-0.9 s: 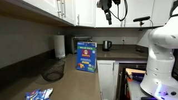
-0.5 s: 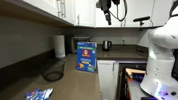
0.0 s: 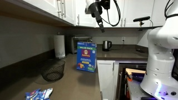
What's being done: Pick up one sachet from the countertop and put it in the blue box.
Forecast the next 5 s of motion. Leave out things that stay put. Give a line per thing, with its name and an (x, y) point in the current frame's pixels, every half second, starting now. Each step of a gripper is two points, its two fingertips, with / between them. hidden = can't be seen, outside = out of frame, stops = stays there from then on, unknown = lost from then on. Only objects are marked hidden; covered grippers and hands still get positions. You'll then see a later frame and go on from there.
blue snack sachet: (45, 94) (45, 94) (45, 94) (45, 94) (45, 94) (45, 94) (45, 94) (45, 94) (45, 94) (47, 93) (58, 91)
gripper: (104, 32)/(103, 30) (92, 42)/(92, 43) (77, 47)/(75, 50) (76, 48)/(74, 51) (72, 59)/(70, 65) (58, 78)/(55, 88) (47, 88)/outside (48, 89)/(48, 99) (47, 92)/(47, 98) (49, 94)/(49, 97) (61, 90)/(61, 92)

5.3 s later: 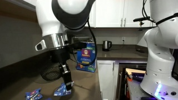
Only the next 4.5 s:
blue snack sachet: (64, 89) (75, 76) (81, 52) (82, 40) (81, 32) (84, 34) (87, 36) (89, 38) (88, 40) hidden
gripper: (68, 87)/(69, 89) (80, 76)/(81, 77) (85, 54)/(85, 55) (85, 42)/(84, 43) (83, 35)/(82, 35) (87, 33)/(85, 33) (91, 35)/(89, 35) (91, 39)/(90, 39) (90, 41)/(89, 41) (89, 39)/(85, 39)

